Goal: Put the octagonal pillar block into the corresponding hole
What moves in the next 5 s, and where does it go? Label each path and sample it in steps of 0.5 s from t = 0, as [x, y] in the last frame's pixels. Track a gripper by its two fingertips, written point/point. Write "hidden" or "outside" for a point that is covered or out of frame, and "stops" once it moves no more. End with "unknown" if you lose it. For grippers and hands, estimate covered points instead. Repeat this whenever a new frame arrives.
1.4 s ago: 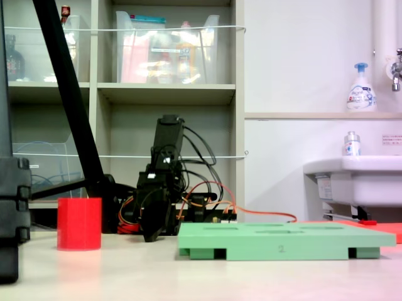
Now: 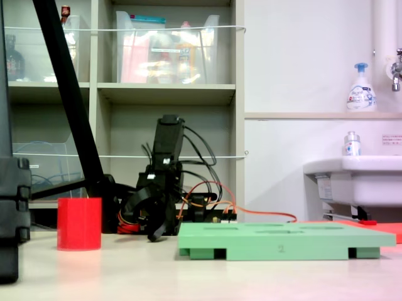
red octagonal block: [79, 224] [79, 224] [79, 224] [79, 224] [79, 224] [79, 224] [80, 224] [82, 223] [88, 215] [98, 202] [146, 165]
black robot gripper: [125, 214]/[153, 240] [120, 176]/[160, 179] [88, 145]/[144, 172] [74, 163]/[135, 196] [63, 175]/[131, 213] [51, 187]/[121, 223] [48, 201]/[111, 229] [51, 209]/[107, 228] [64, 201]/[114, 215] [79, 187]/[126, 198] [126, 153]/[173, 159]

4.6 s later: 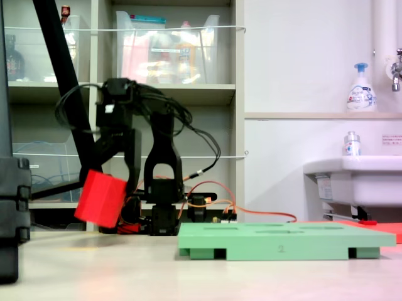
red octagonal block: [100, 199] [168, 165] [278, 164] [298, 189] [312, 196] [316, 205] [320, 214] [322, 224] stops
black robot gripper: [82, 184]/[129, 195] [147, 154]/[194, 158] [252, 159]/[300, 154] [271, 184]/[320, 177] [284, 193]/[333, 184] [288, 202]/[338, 192] [289, 208]/[344, 201] [271, 184]/[334, 185] [243, 104]/[249, 107] [176, 135]/[181, 137] [153, 202]/[158, 203]

